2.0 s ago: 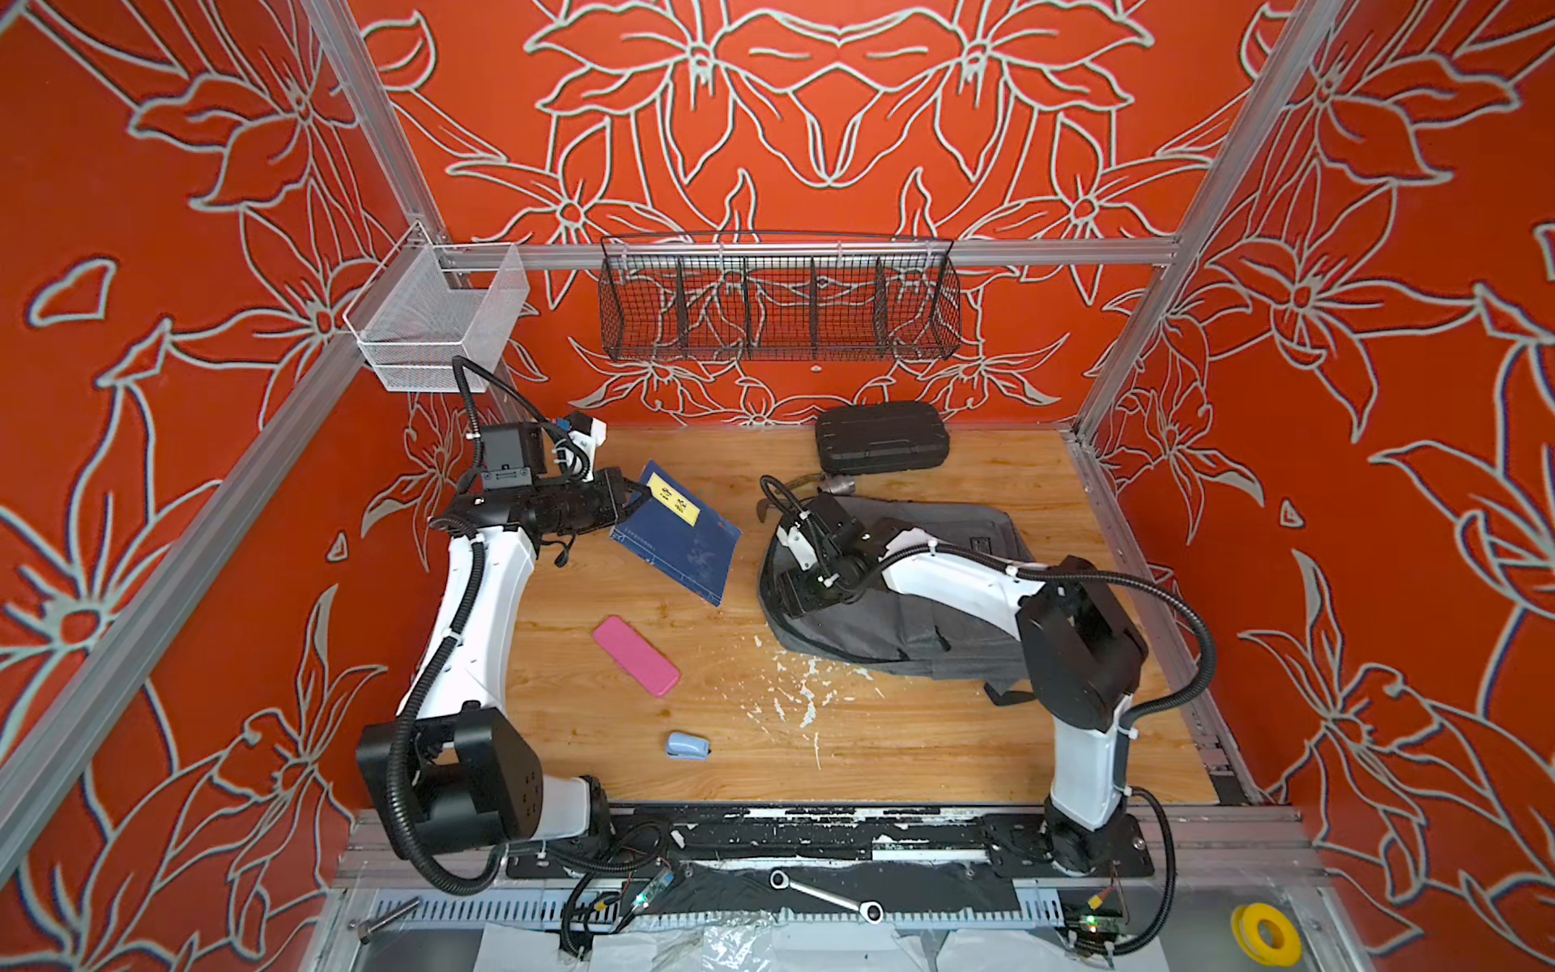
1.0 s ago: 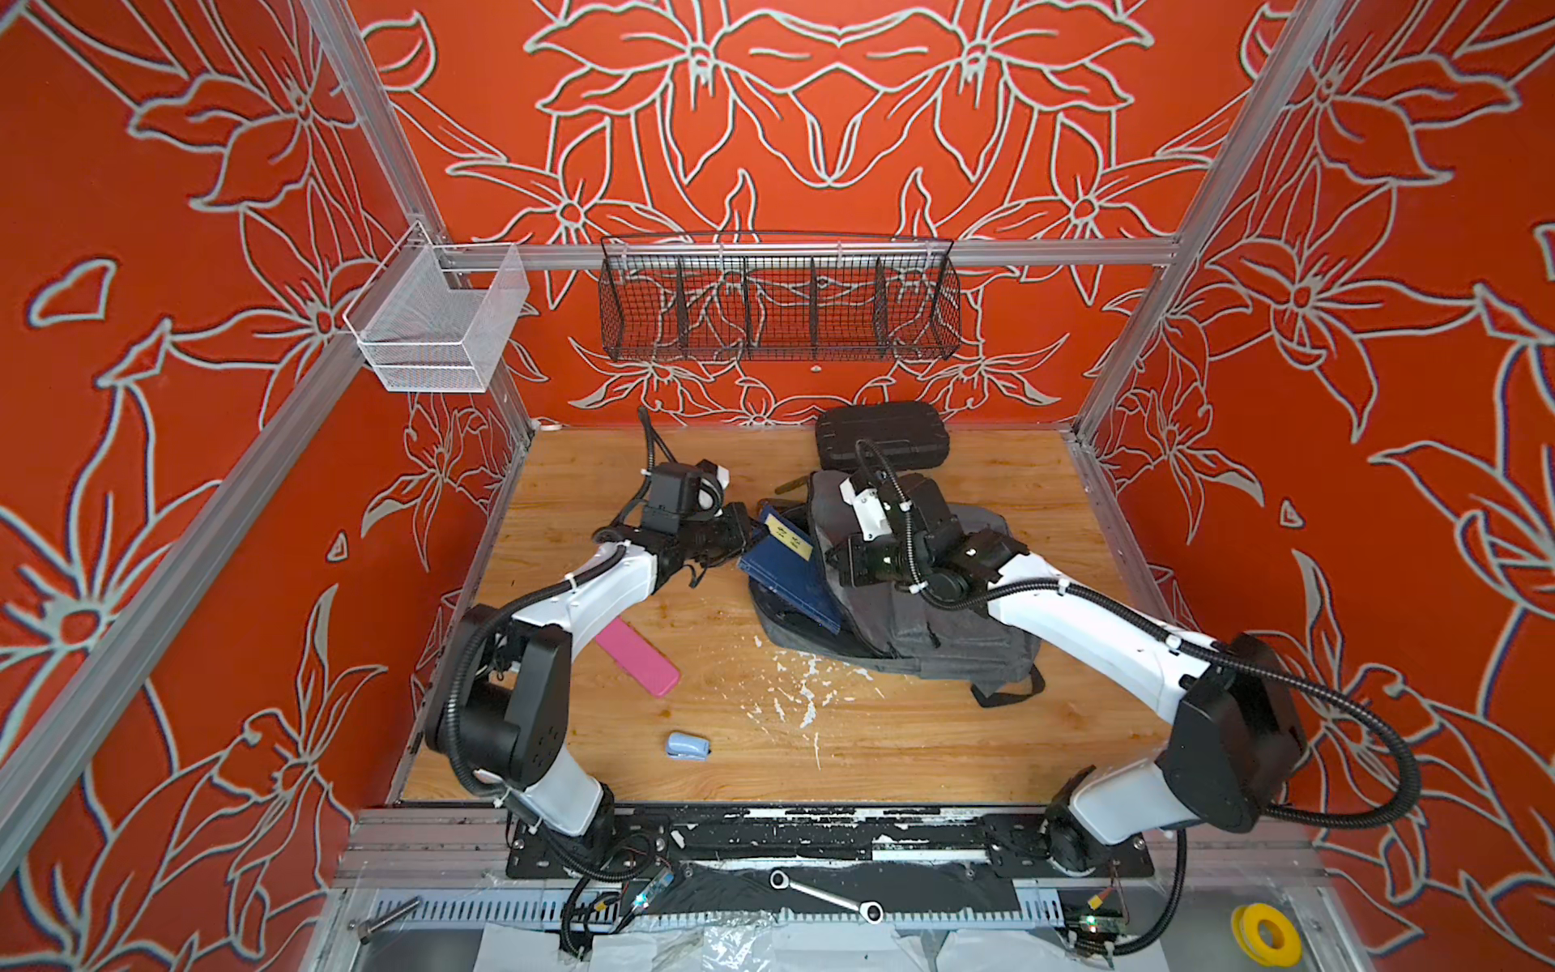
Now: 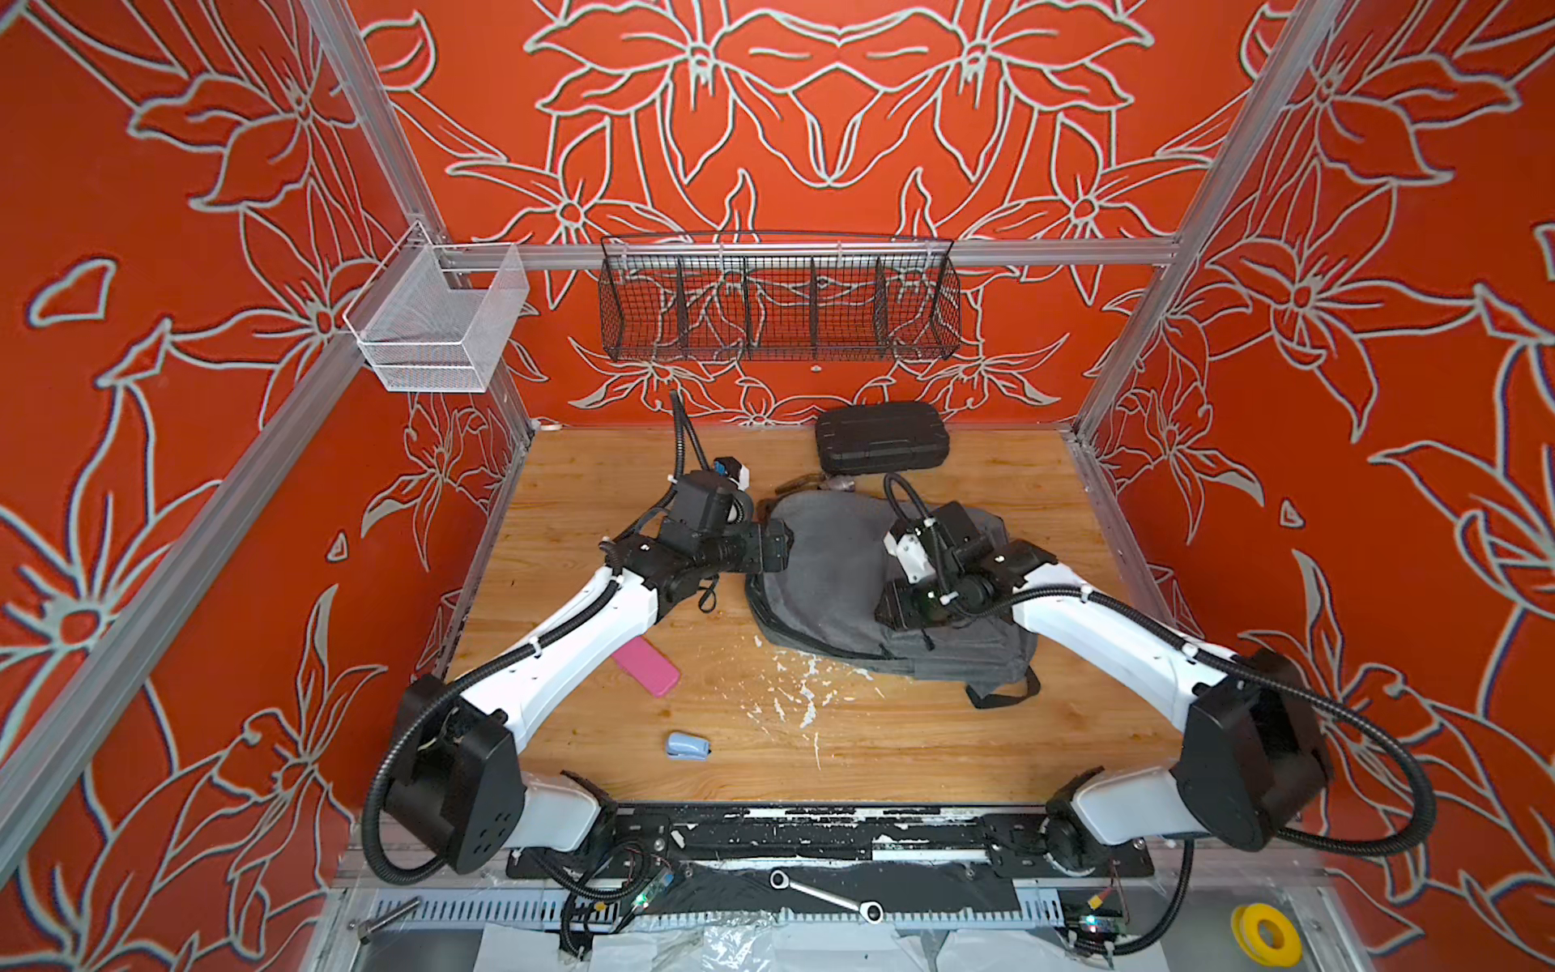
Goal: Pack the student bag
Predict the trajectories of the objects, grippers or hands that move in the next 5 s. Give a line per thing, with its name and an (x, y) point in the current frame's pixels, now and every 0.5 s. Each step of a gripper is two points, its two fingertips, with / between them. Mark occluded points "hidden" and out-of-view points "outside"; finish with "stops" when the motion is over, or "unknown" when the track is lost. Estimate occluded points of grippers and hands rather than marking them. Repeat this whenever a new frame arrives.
gray backpack: (889, 588) (889, 588) (889, 586) (880, 586) (870, 586) (870, 586) (865, 586) (865, 586) (864, 588) (863, 592) (853, 610)
left gripper: (792, 532)/(787, 561) (802, 590)/(797, 615) (807, 603)/(802, 629) (812, 600)/(804, 629) (814, 625)/(802, 651) (831, 600)/(819, 622) (841, 637)/(816, 649) (829, 641)/(805, 651) (833, 602)/(813, 617) (855, 497)/(848, 525) (843, 488)/(829, 508)
right gripper: (877, 612)/(889, 625) (877, 651)/(892, 661) (870, 644)/(884, 654) (843, 627)/(858, 646) (812, 610)/(829, 629) (858, 642)/(872, 661) (877, 673)/(892, 693) (875, 671)/(889, 690) (875, 627)/(889, 646) (877, 517)/(887, 535) (867, 542)/(882, 556)

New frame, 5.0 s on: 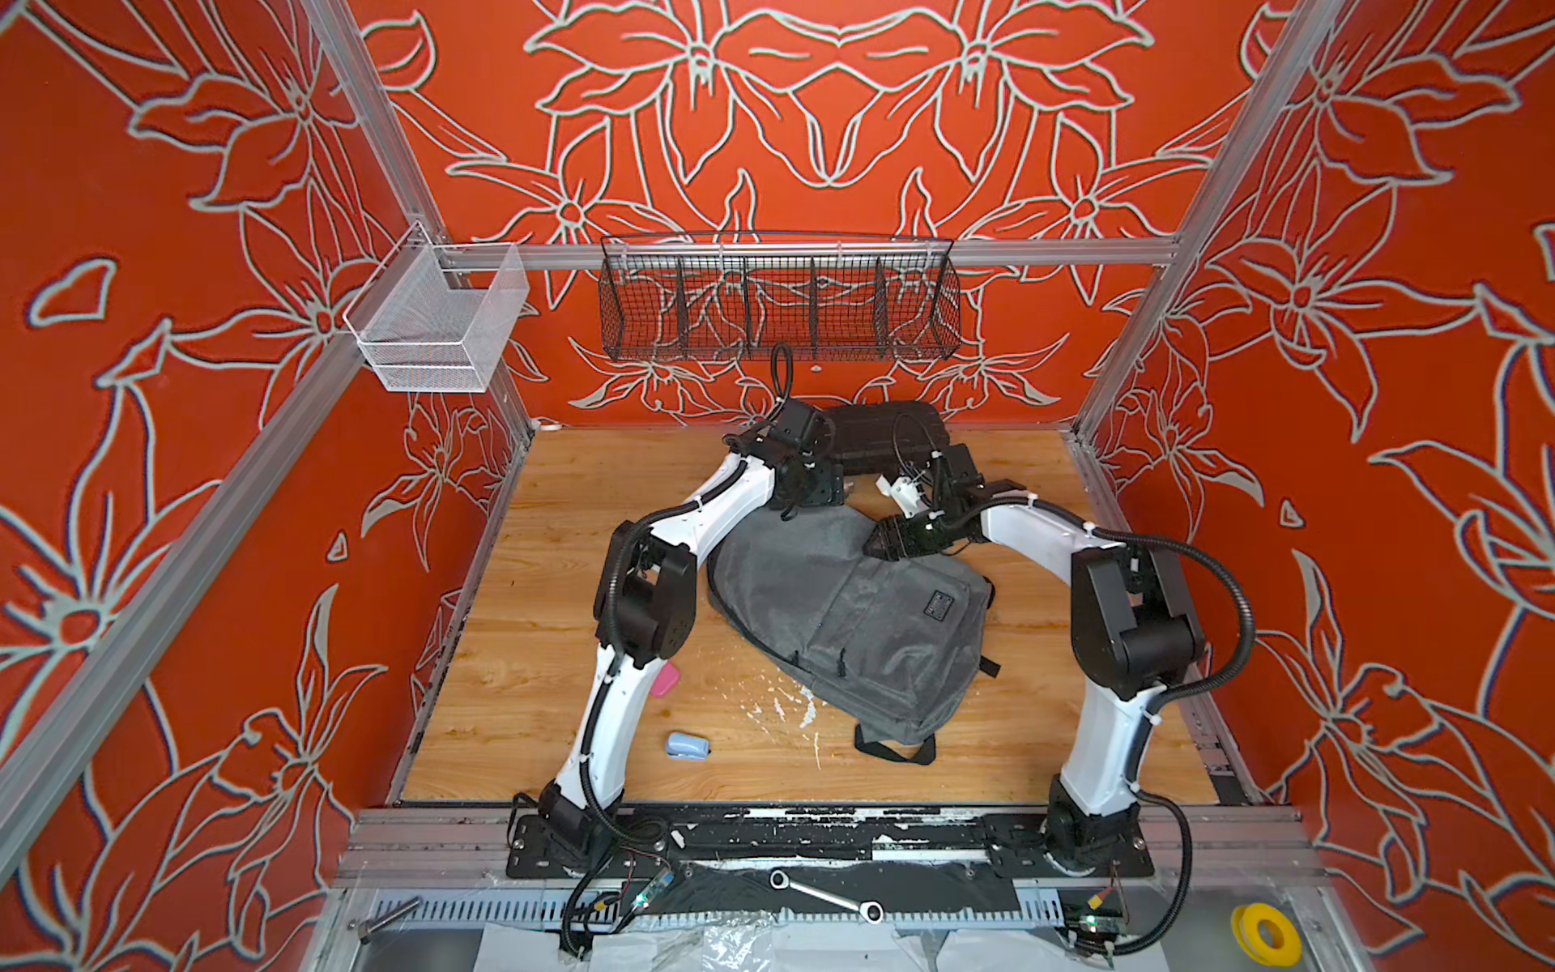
gray backpack: (853, 610) (848, 625) (841, 629) (837, 634) (833, 639) (825, 650) (819, 659) stops
left gripper: (843, 488)/(829, 508) (814, 520)/(792, 535) (821, 488)/(812, 505) (820, 470)/(813, 487) (819, 452)/(814, 469) (808, 472)/(799, 489) (800, 494)/(786, 511) (801, 524)/(777, 541) (803, 554)/(769, 571) (806, 568)/(764, 587) (817, 515)/(772, 547)
right gripper: (867, 542)/(882, 556) (865, 539)/(880, 554) (870, 539)/(884, 552) (867, 544)/(886, 561) (865, 549)/(887, 571) (853, 560)/(876, 580) (842, 568)/(866, 587) (835, 564)/(859, 581) (829, 560)/(851, 576) (824, 555)/(845, 570) (826, 550)/(845, 564)

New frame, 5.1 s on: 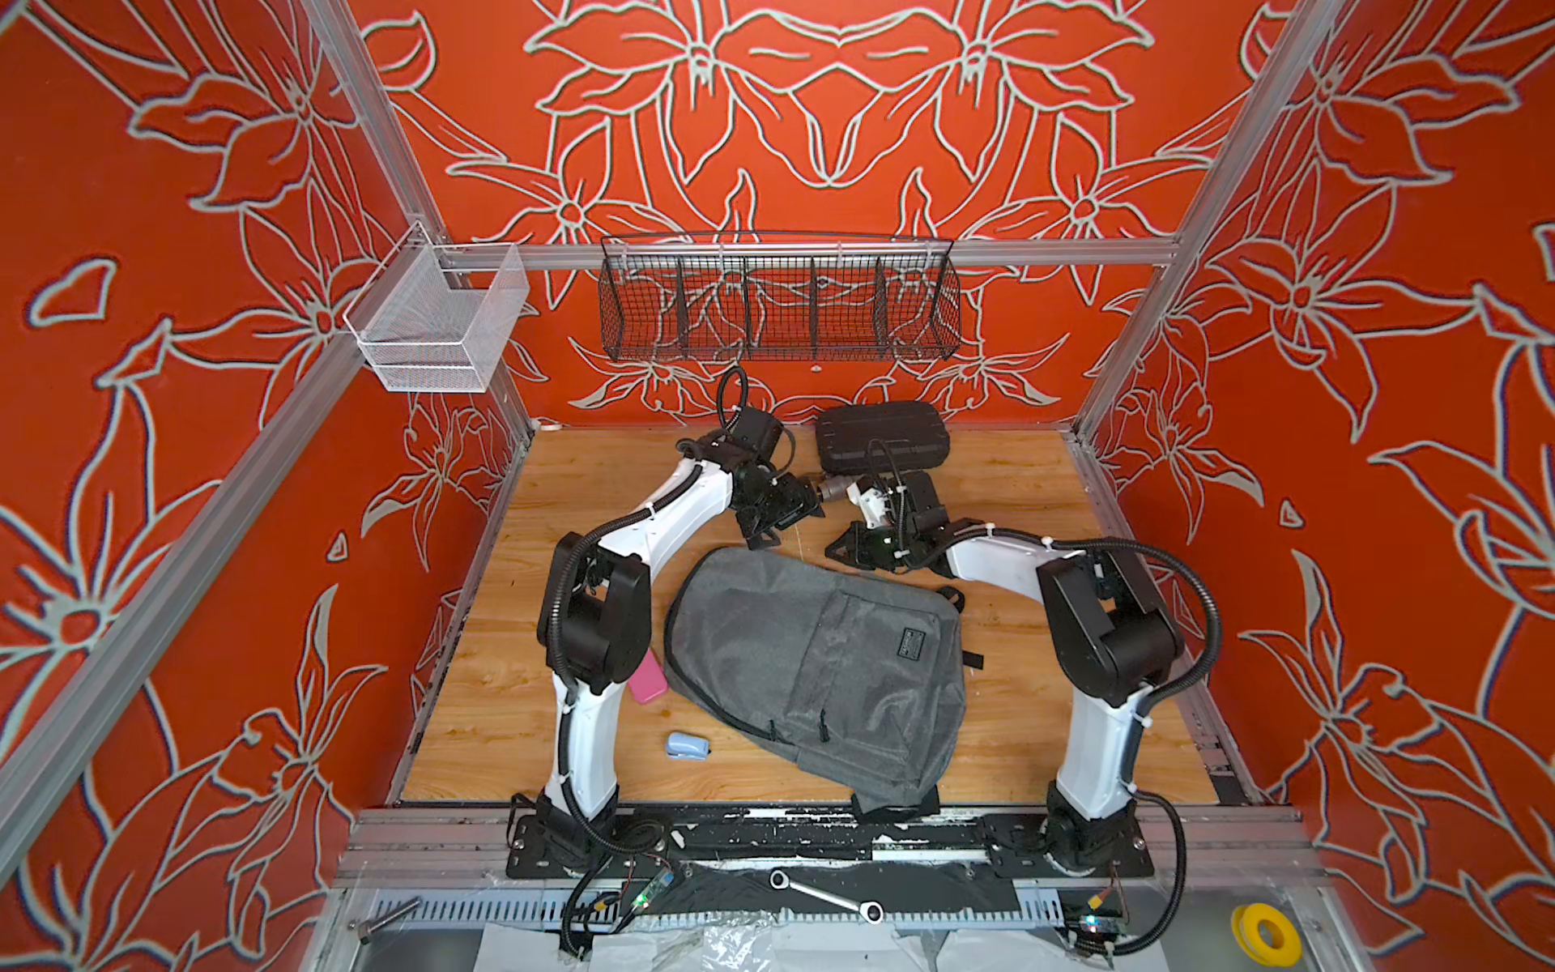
left gripper: (819, 508)/(773, 542) (818, 525)/(771, 557) (797, 569)/(763, 589) (795, 572)/(765, 592) (797, 561)/(761, 580) (811, 511)/(779, 544) (818, 521)/(787, 551) (816, 527)/(788, 547) (821, 520)/(792, 542) (820, 514)/(789, 533) (812, 492)/(788, 508)
right gripper: (826, 549)/(845, 564) (819, 536)/(837, 551) (810, 562)/(827, 574) (813, 568)/(830, 579) (820, 571)/(835, 585) (821, 564)/(838, 586) (819, 564)/(836, 588) (822, 559)/(841, 583) (833, 543)/(857, 567) (848, 569)/(868, 586) (866, 571)/(883, 584)

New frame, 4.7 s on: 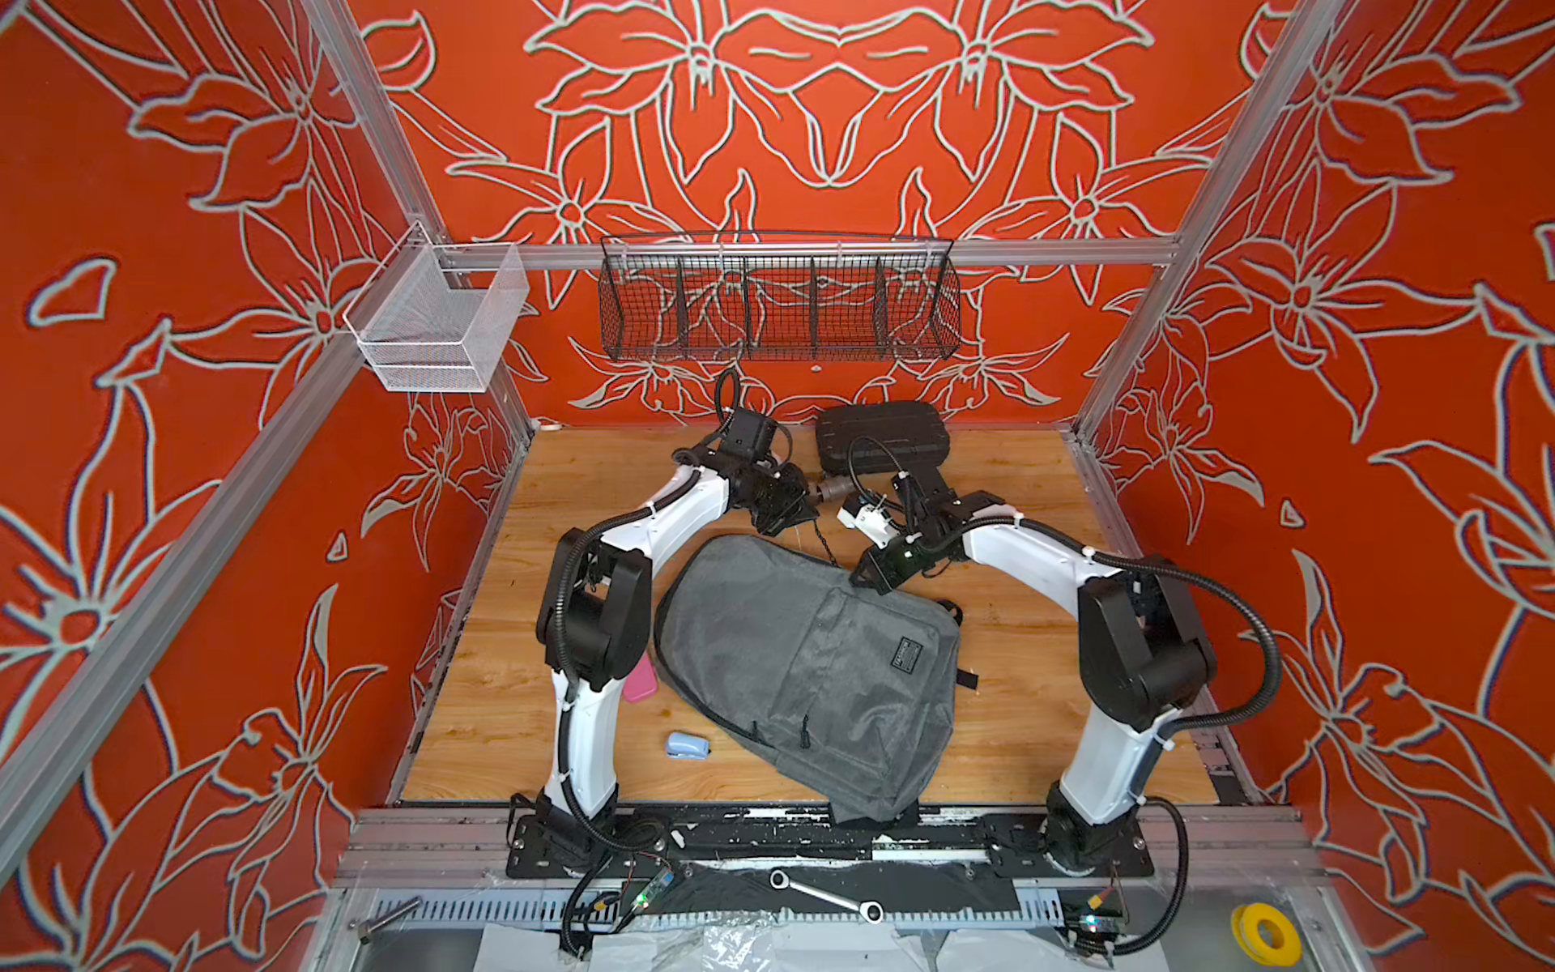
gray backpack: (812, 668) (832, 653) (852, 642) (870, 646) (888, 640) (902, 633) (901, 617) (908, 619) (915, 620) (916, 593) (911, 570)
left gripper: (816, 513)/(787, 530) (808, 474)/(789, 489) (811, 441)/(799, 455) (850, 437)/(841, 450) (801, 457)/(791, 468) (797, 451)/(787, 461) (877, 418)/(867, 428) (891, 423)/(881, 433) (903, 428)/(893, 437) (836, 441)/(826, 451) (800, 489)/(791, 499)
right gripper: (853, 576)/(870, 588) (877, 566)/(894, 580) (888, 550)/(905, 565) (853, 510)/(870, 525) (891, 512)/(906, 528) (927, 509)/(940, 525) (938, 496)/(957, 518) (923, 489)/(941, 505) (904, 482)/(923, 494) (941, 451)/(953, 465) (988, 432)/(996, 446)

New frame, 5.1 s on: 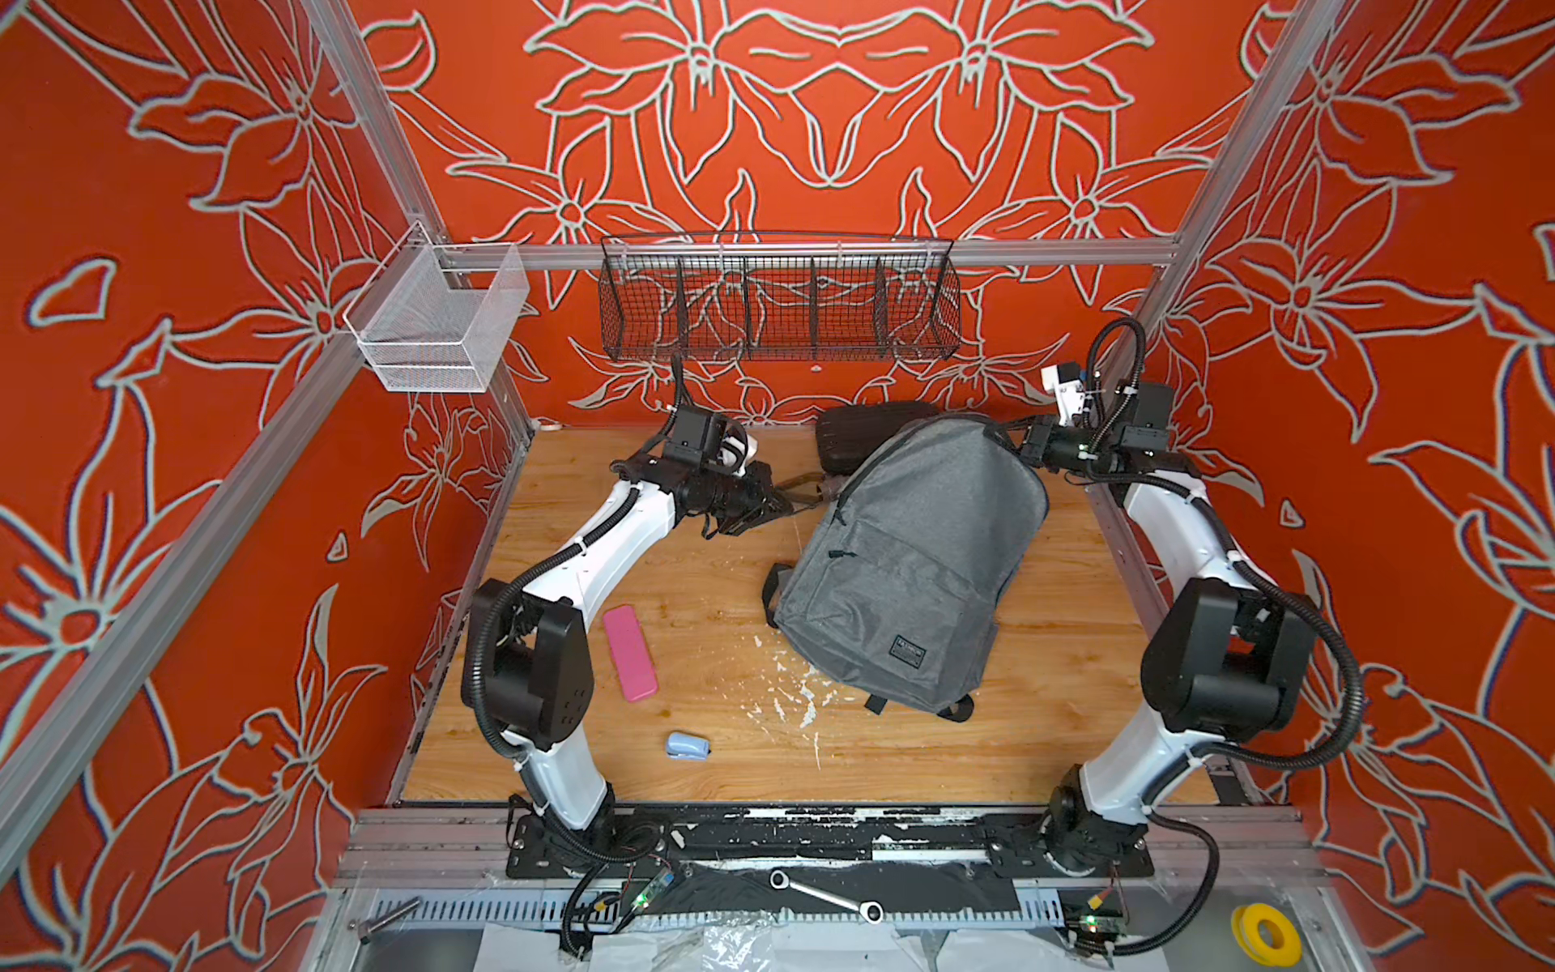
gray backpack: (909, 564) (904, 581) (889, 598) (875, 615) stops
left gripper: (794, 505)/(785, 515) (787, 525)/(777, 535) (784, 555)/(773, 564) (780, 586)/(768, 593) (794, 600)/(785, 607) (794, 617)/(785, 625) stops
right gripper: (1001, 428)/(1008, 442) (979, 433)/(989, 447) (959, 451)/(968, 465) (938, 469)/(948, 484) (833, 605)/(853, 617) (809, 610)/(829, 627) (807, 615)/(829, 632) (812, 622)/(833, 639) (823, 618)/(845, 638) stops

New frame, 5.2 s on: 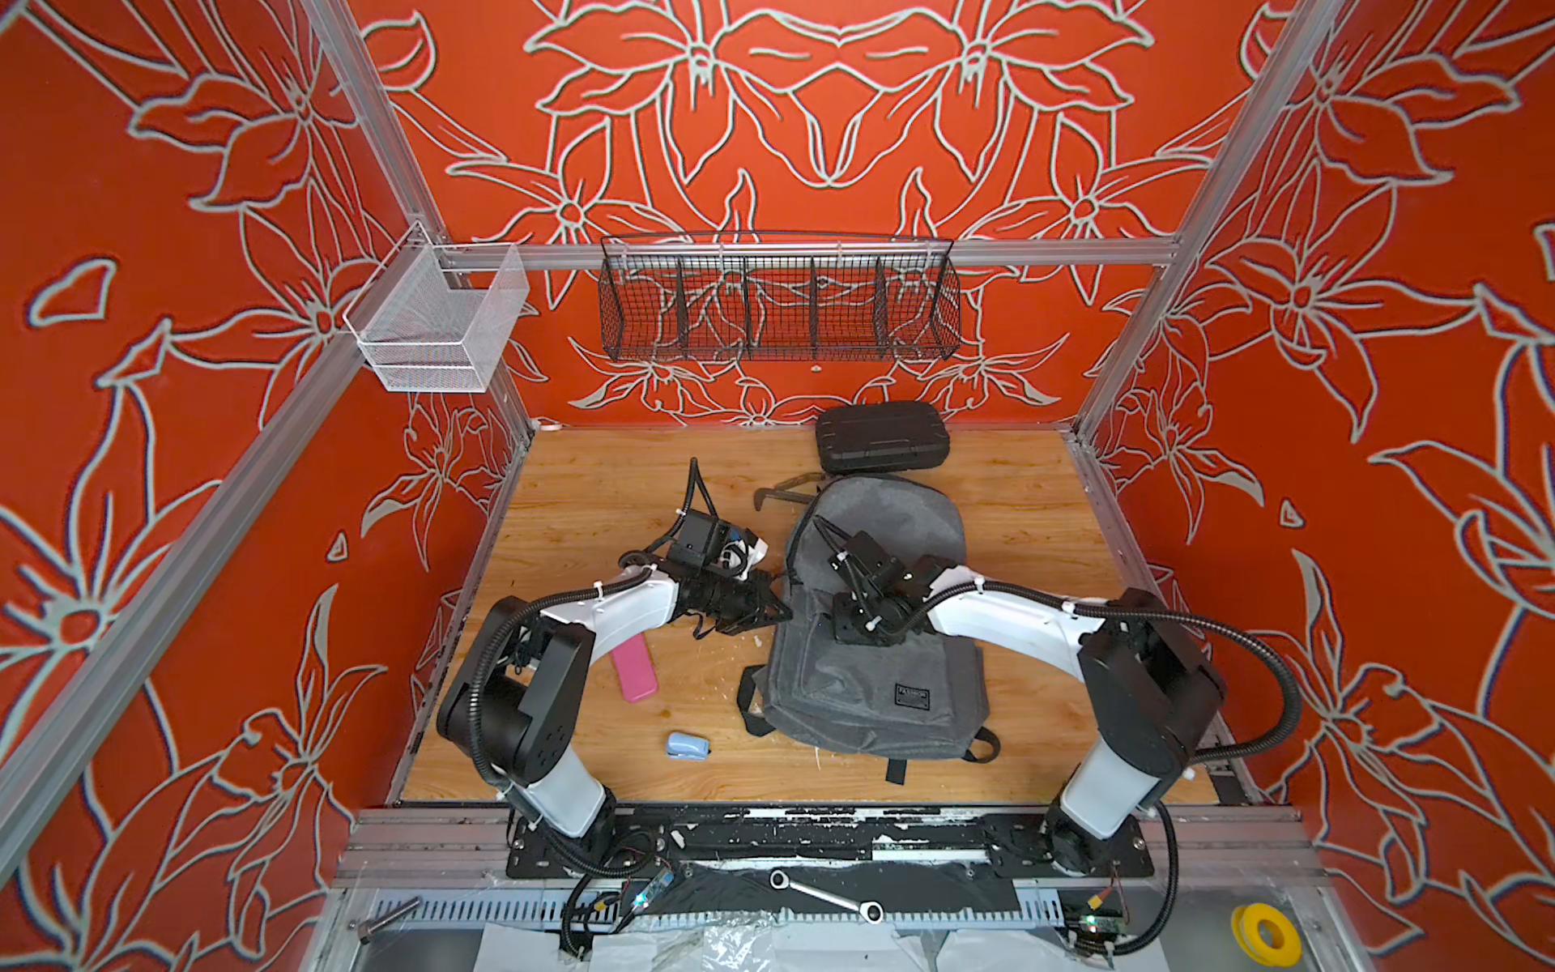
gray backpack: (877, 622) (872, 622) (844, 612) (845, 610) (845, 610) (846, 609) (848, 607) (850, 605) (886, 600) (918, 595) (918, 595)
left gripper: (792, 612)/(782, 620) (787, 612)/(777, 620) (756, 599)/(749, 606) (759, 603)/(751, 610) (761, 603)/(753, 610) (760, 604)/(752, 611) (757, 610)/(750, 618) (759, 616)/(751, 623) (765, 604)/(750, 618) (742, 597)/(704, 627) (678, 615)/(600, 663)
right gripper: (833, 629)/(853, 642) (829, 627)/(848, 639) (890, 619)/(909, 631) (854, 619)/(872, 628) (820, 627)/(834, 634) (833, 627)/(848, 634) (877, 621)/(890, 627) (910, 611)/(922, 616) (929, 577)/(944, 584) (951, 559)/(969, 569) (960, 595)/(979, 605)

